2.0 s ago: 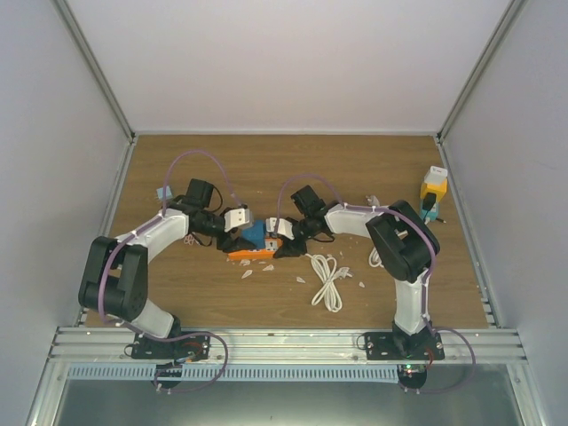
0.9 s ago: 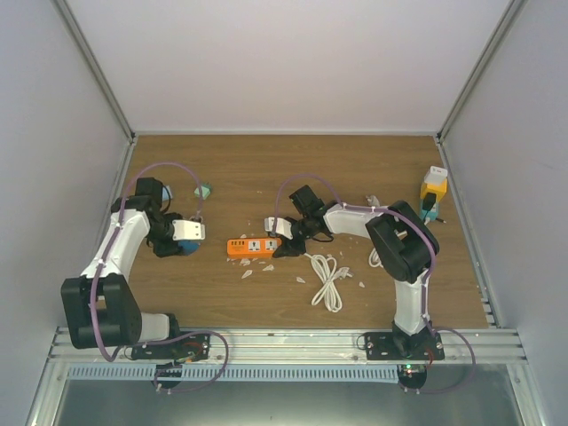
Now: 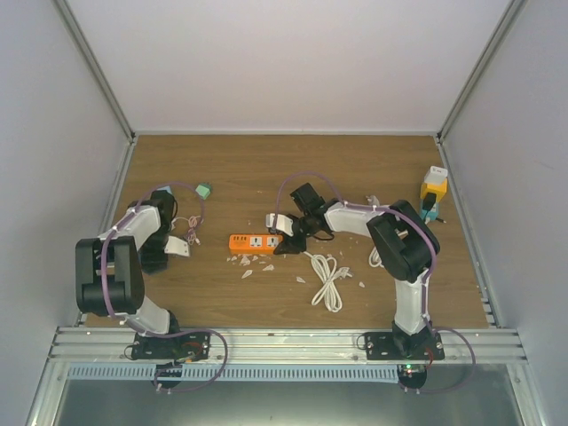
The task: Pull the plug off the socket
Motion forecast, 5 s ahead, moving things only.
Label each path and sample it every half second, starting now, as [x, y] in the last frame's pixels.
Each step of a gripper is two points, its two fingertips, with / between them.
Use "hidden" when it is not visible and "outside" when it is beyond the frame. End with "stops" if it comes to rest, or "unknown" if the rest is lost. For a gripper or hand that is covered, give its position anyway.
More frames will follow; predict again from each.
orange power strip: [257, 244] [270, 224] [282, 192] [291, 163] [294, 157] stops
teal power strip: [430, 201] [430, 201] [430, 201] [430, 201] [430, 201] hidden [430, 201] [430, 201] [429, 200] [427, 200] [417, 200]
yellow cube adapter: [434, 189] [434, 189] [434, 189] [434, 189] [434, 189] [434, 189] [434, 189] [434, 189] [433, 189] [429, 187] [419, 190]
white charger block: [436, 175] [436, 175] [436, 175] [436, 175] [436, 175] [436, 175] [436, 175] [436, 175] [435, 175] [431, 174] [421, 177]
robot's left gripper: [149, 252]/[150, 271] [151, 240]/[154, 269] [156, 206]/[164, 237] [163, 186]/[178, 216] [174, 186]/[189, 215] [191, 182]/[206, 211] [204, 181]/[219, 210] [208, 186]/[224, 215] stops
robot's right gripper: [275, 252]/[275, 239] [287, 236]/[289, 223] [295, 204]/[302, 194] [298, 178]/[308, 171] [293, 173]/[312, 164] [321, 152]/[344, 139] [410, 158]/[440, 156] [429, 184]/[462, 185] [421, 188]/[447, 190] [423, 186]/[443, 187] [412, 188]/[430, 187]

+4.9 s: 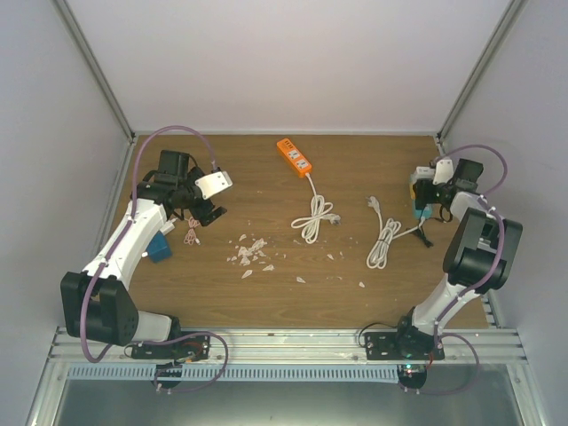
teal power strip: [421, 199] [396, 207] [379, 223] [350, 245] [318, 261] [294, 262] [278, 263] [276, 264] stops
yellow cube adapter: [422, 188] [398, 201] [381, 218] [353, 240] [320, 255] [294, 256] [277, 256] stops
white charger block: [424, 175] [400, 191] [384, 211] [357, 235] [322, 251] [295, 250] [277, 251] [274, 251] stops
black corded power adapter: [422, 201] [406, 211] [395, 227] [370, 245] [338, 257] [312, 257] [296, 258] [294, 258] stops
robot's left gripper: [209, 182]/[225, 211] [209, 178]/[226, 206] [214, 174]/[230, 203] [227, 180]/[241, 209] [244, 195]/[253, 226] [266, 226]/[267, 255] [271, 235]/[270, 263] [272, 238]/[271, 265] [274, 241]/[274, 262] [275, 242]/[274, 259] [273, 241]/[273, 257]
robot's right gripper: [414, 187]/[433, 186] [394, 203]/[408, 193] [384, 227]/[389, 211] [358, 249]/[357, 231] [327, 263]/[322, 244] [299, 264]/[294, 246] [281, 263]/[277, 245] [283, 270]/[279, 248] [280, 266]/[278, 248] stops

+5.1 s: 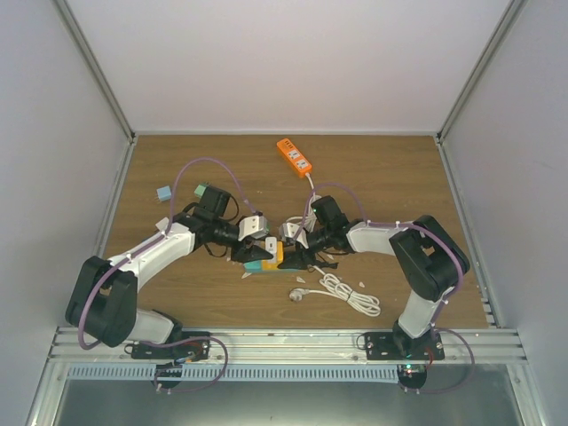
robot's left gripper: [272, 240]/[272, 256] [271, 239]/[271, 255] [271, 233]/[270, 250] [248, 224]/[248, 241] [217, 203]/[219, 219] [216, 197]/[217, 212] [215, 200]/[214, 215] [216, 197]/[215, 219] [219, 191]/[224, 220] [247, 207]/[250, 239] [265, 229]/[265, 261]
robot's right gripper: [279, 266]/[277, 247] [278, 263]/[276, 244] [278, 263]/[277, 244] [278, 262]/[277, 244] [278, 262]/[277, 244] [278, 262]/[277, 244] [278, 262]/[277, 244] [278, 262]/[277, 243] [279, 263]/[279, 238] [285, 259]/[284, 235] [290, 260]/[289, 240]

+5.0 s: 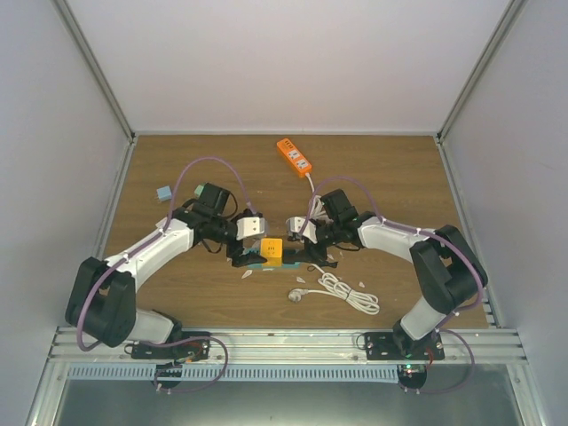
black corded power adapter: [290, 256] [290, 256] [290, 254] [294, 245] [304, 229] [303, 199] [298, 180] [297, 176] [294, 176] [255, 167] [242, 168]
robot's left gripper: [265, 230]/[266, 261] [275, 239]/[275, 266] [276, 240]/[276, 259] [279, 243]/[278, 260] [279, 239]/[278, 266] [278, 214]/[282, 244] [275, 173]/[288, 200] [282, 168]/[292, 187] [281, 169]/[288, 181] [252, 158]/[260, 168] [240, 163]/[247, 171]
robot's right gripper: [290, 259]/[289, 241] [289, 259]/[289, 246] [288, 258]/[288, 250] [290, 250]/[290, 242] [302, 233]/[303, 225] [302, 198]/[304, 192] [297, 179]/[299, 175] [290, 177]/[292, 174] [288, 178]/[292, 172] [296, 184]/[305, 170] [300, 202]/[309, 183]

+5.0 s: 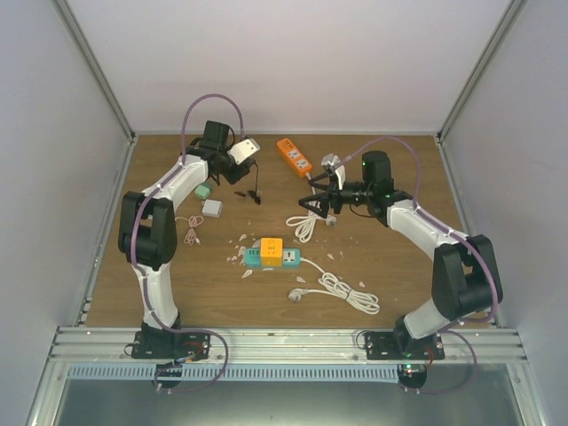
yellow cube adapter: [272, 252] [272, 252] [272, 252] [272, 252] [272, 252] [272, 252] [272, 252] [272, 252] [272, 252] [275, 247] [278, 239]
black corded power adapter: [242, 168] [228, 168] [212, 169] [202, 170] stops
robot's left gripper: [240, 163]/[247, 171] [223, 156]/[230, 163] [199, 166]/[207, 171] [191, 168]/[206, 179] [200, 167]/[214, 184] [240, 226]/[245, 243] [251, 237]/[255, 253] [253, 245]/[258, 257] [255, 246]/[259, 257] [257, 246]/[261, 257] [256, 241]/[261, 255]
robot's right gripper: [300, 202]/[309, 183] [300, 208]/[309, 188] [299, 216]/[307, 194] [291, 236]/[294, 211] [281, 252]/[279, 224] [275, 262]/[272, 235] [271, 263]/[269, 239] [270, 259]/[268, 241] [270, 260]/[269, 241] [269, 251]/[268, 234] [274, 247]/[274, 228]

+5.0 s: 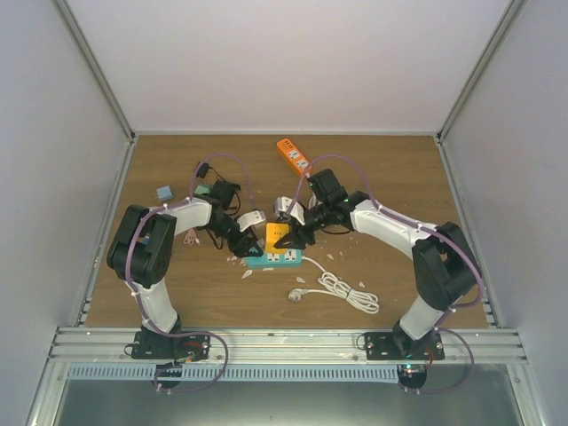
yellow cube adapter: [278, 239] [294, 218] [292, 202] [254, 217] [246, 206] [246, 211] [250, 212] [251, 211] [233, 212] [212, 235] [209, 242]
robot's left gripper: [256, 241]/[261, 255] [254, 223]/[262, 244] [234, 195]/[247, 217] [195, 186]/[215, 202] [223, 201]/[239, 224] [235, 204]/[251, 226] [240, 206]/[252, 220] [241, 205]/[253, 219] [224, 207]/[237, 220] [204, 233]/[216, 245] [200, 241]/[213, 253]
robot's right gripper: [275, 246]/[275, 227] [297, 218]/[300, 203] [290, 203]/[294, 193] [252, 220]/[254, 211] [244, 202]/[249, 198] [245, 205]/[250, 205] [248, 207]/[254, 210] [248, 203]/[253, 209] [258, 202]/[266, 202] [264, 232]/[270, 216] [273, 247]/[275, 225]

